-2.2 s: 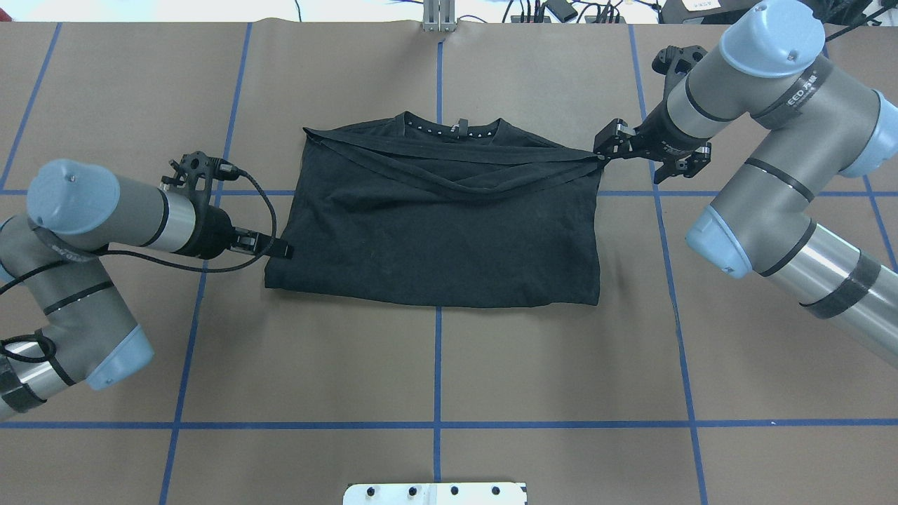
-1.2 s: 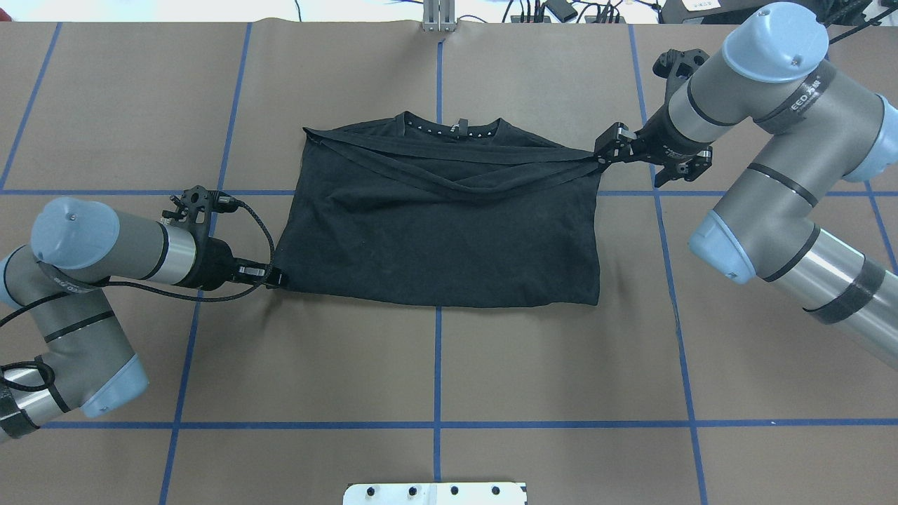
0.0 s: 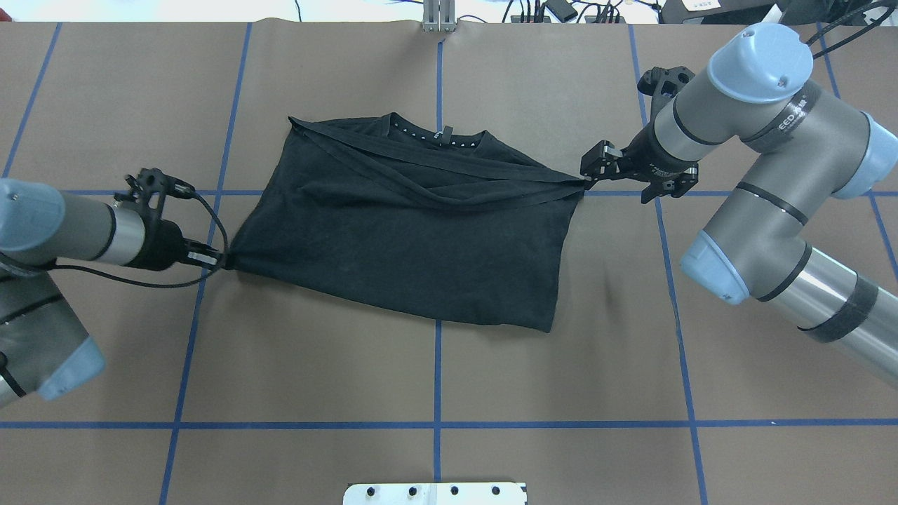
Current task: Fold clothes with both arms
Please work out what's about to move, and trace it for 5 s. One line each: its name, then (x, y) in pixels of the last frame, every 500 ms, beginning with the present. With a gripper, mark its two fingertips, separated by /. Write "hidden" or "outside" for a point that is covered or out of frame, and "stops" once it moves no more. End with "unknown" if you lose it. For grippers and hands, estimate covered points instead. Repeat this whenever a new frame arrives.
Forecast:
black T-shirt: (417, 224) (342, 221) (303, 206) stops
robot's left gripper: (235, 261)/(235, 261) (166, 186)/(167, 186) (163, 130)/(164, 130) (152, 107)/(173, 122) (125, 120)/(158, 141) (120, 127)/(154, 145) stops
robot's right gripper: (587, 186)/(639, 199) (560, 202)/(612, 215) (538, 215)/(590, 229) (520, 214)/(573, 227) (458, 200)/(508, 215) (418, 205)/(464, 224) (411, 225)/(451, 240) (413, 232)/(447, 244) (415, 235)/(444, 246) (414, 237)/(440, 247) (417, 239)/(436, 246)

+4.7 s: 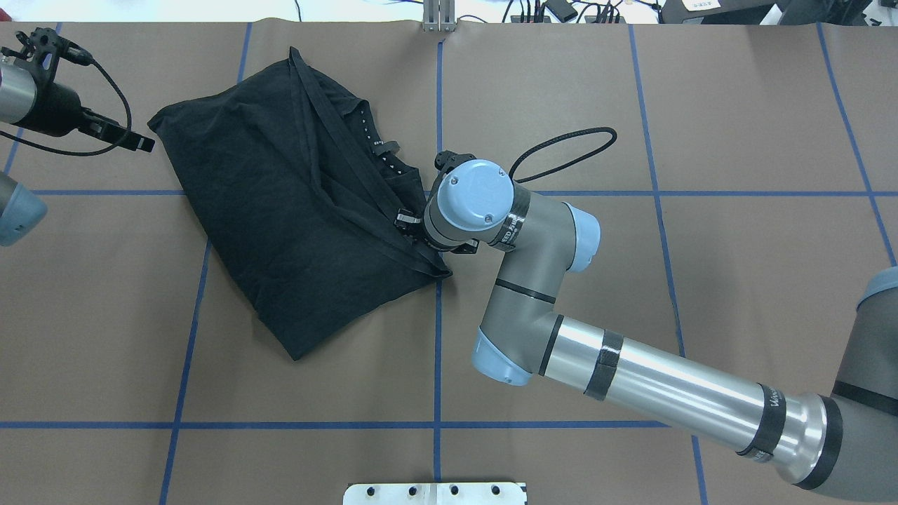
black T-shirt: (299, 203) (299, 203) (299, 203) (309, 227) (321, 256) (335, 277) stops
robot's left gripper: (119, 129)/(154, 147) (119, 130)/(154, 147) (119, 130)/(154, 147) (120, 130)/(155, 148) (122, 130)/(156, 148) (127, 132)/(161, 150) (132, 136)/(166, 153) stops
robot's right gripper: (415, 238)/(437, 246) (417, 239)/(435, 245) (422, 242)/(422, 242) (412, 264)/(412, 264) (417, 333)/(418, 333) (435, 371)/(437, 371) (433, 337)/(463, 346) (401, 320)/(457, 321) (351, 300)/(406, 294) (325, 281)/(377, 275) (336, 289)/(383, 277)

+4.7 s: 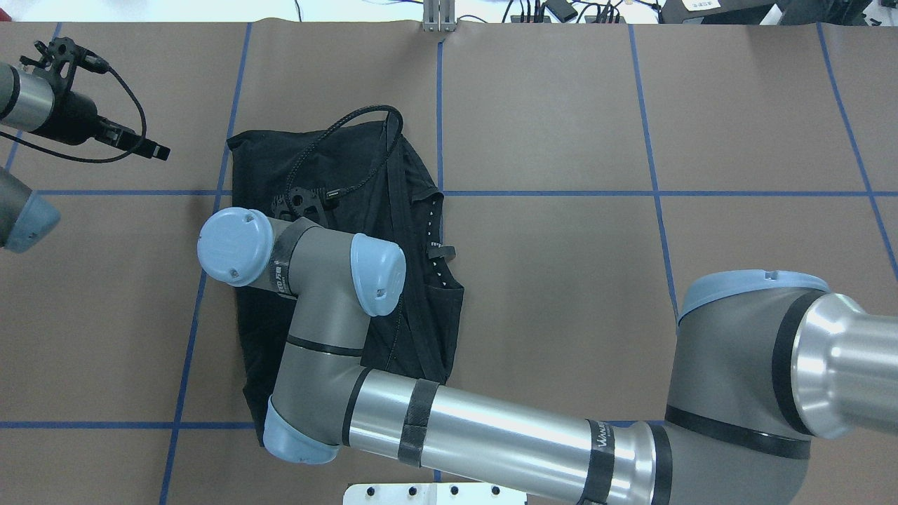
robot's right gripper: (327, 282)/(377, 274) (341, 292)/(387, 279) (352, 293)/(396, 275) (360, 285)/(403, 267) (394, 264)/(436, 242) (418, 265)/(463, 242) (360, 245)/(406, 230) (334, 256)/(378, 244) (345, 271)/(382, 257) (361, 259)/(382, 249) (372, 249)/(381, 243)

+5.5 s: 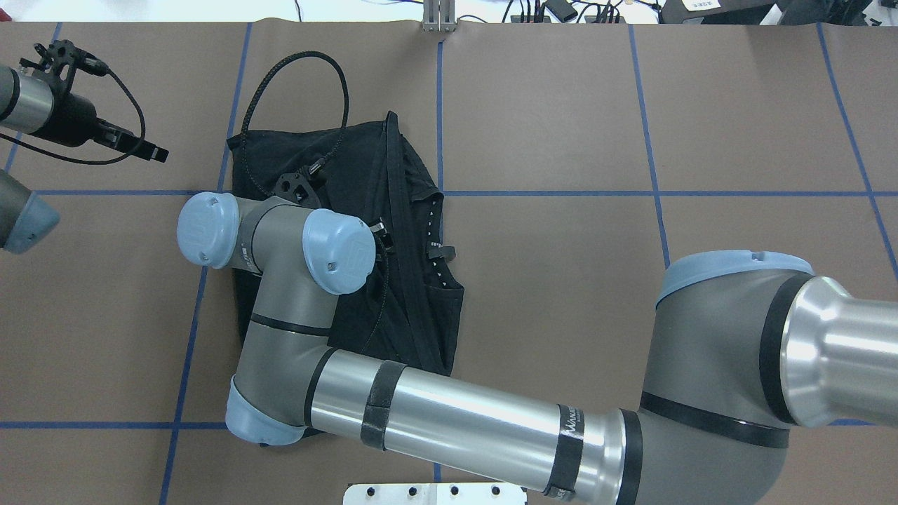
robot's right gripper: (379, 256)/(391, 249) (372, 258)/(386, 250) (354, 245)/(370, 239) (360, 231)/(376, 226) (349, 239)/(365, 234) (358, 247)/(372, 242) (366, 240)/(366, 240) (366, 238)/(366, 238) (355, 235)/(369, 230) (350, 238)/(377, 229) (364, 236)/(368, 235)

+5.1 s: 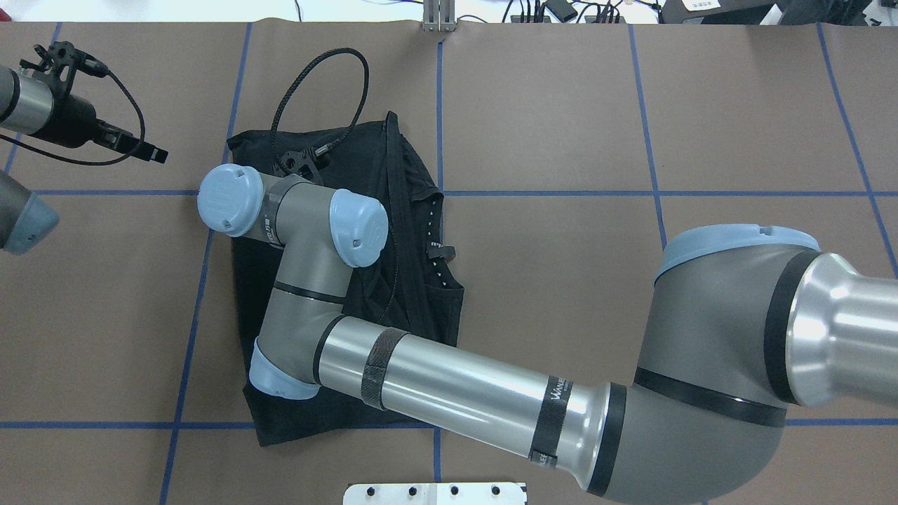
black T-shirt: (338, 282) (338, 282) (340, 282) (349, 282) (359, 282) stops
robot's left gripper: (133, 142)/(167, 158) (134, 142)/(167, 158) (134, 141)/(168, 158) (135, 140)/(169, 157) (136, 139)/(169, 156) (139, 140)/(173, 155) (171, 173)/(205, 182) (217, 260)/(252, 259) (249, 340)/(286, 329) (261, 386)/(297, 365) (267, 407)/(303, 385)
robot's right gripper: (367, 237)/(367, 237) (367, 233)/(368, 232) (398, 234)/(398, 233) (437, 238)/(437, 238) (468, 244)/(468, 244) (447, 233)/(477, 226) (432, 242)/(488, 243) (449, 298)/(507, 310) (446, 312)/(501, 334) stops

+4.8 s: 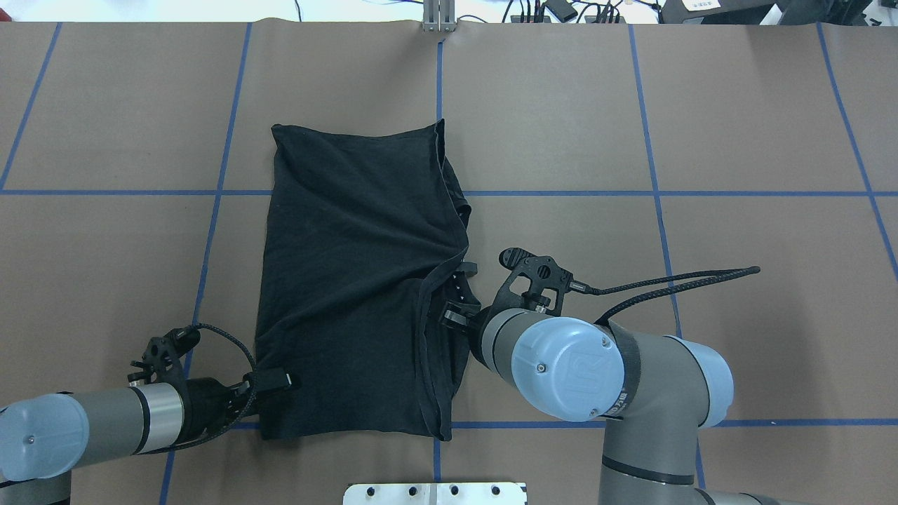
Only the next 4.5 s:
robot's left gripper: (265, 403)/(301, 381) (271, 411)/(307, 389) (295, 415)/(305, 409) (302, 415)/(304, 414) stops
robot's right gripper: (446, 313)/(499, 336) (443, 316)/(497, 339) (442, 320)/(495, 343) (422, 319)/(473, 344) (413, 341)/(462, 365) (421, 360)/(469, 380) (429, 371)/(465, 385) (430, 377)/(463, 390) (432, 382)/(460, 393) (434, 386)/(456, 394)

